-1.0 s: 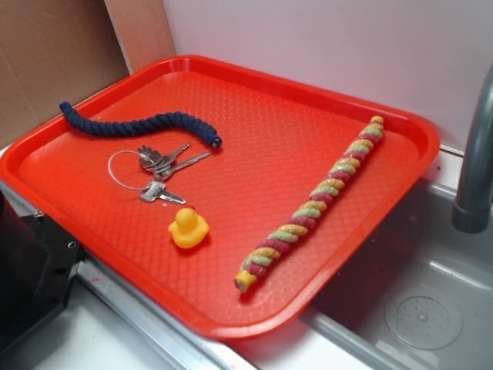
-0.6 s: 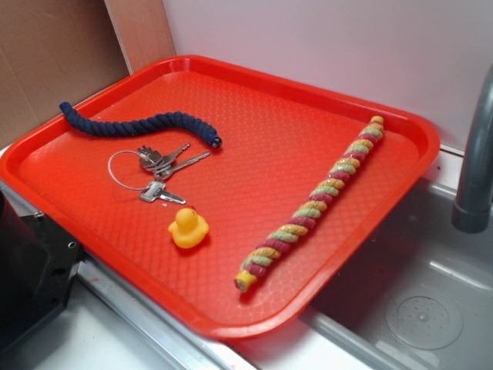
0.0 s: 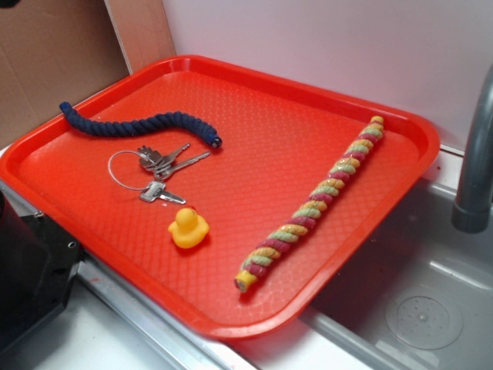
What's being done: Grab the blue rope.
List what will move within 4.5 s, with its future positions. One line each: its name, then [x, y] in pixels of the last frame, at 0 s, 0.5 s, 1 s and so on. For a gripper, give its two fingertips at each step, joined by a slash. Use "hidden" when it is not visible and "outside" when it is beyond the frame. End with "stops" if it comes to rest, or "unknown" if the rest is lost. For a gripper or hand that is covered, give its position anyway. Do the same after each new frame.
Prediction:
blue rope: [141, 126] [141, 126] [141, 126] [141, 126] [141, 125] [140, 125] [138, 110] [134, 73] [130, 37] [127, 8]
robot's right gripper: outside [37, 13]/[51, 36] [95, 55]/[91, 83] [124, 93]/[113, 123] [134, 119]/[119, 148] [130, 126]/[122, 143] [121, 120]/[117, 132] [92, 78]/[99, 87] [83, 16]/[100, 20] outside

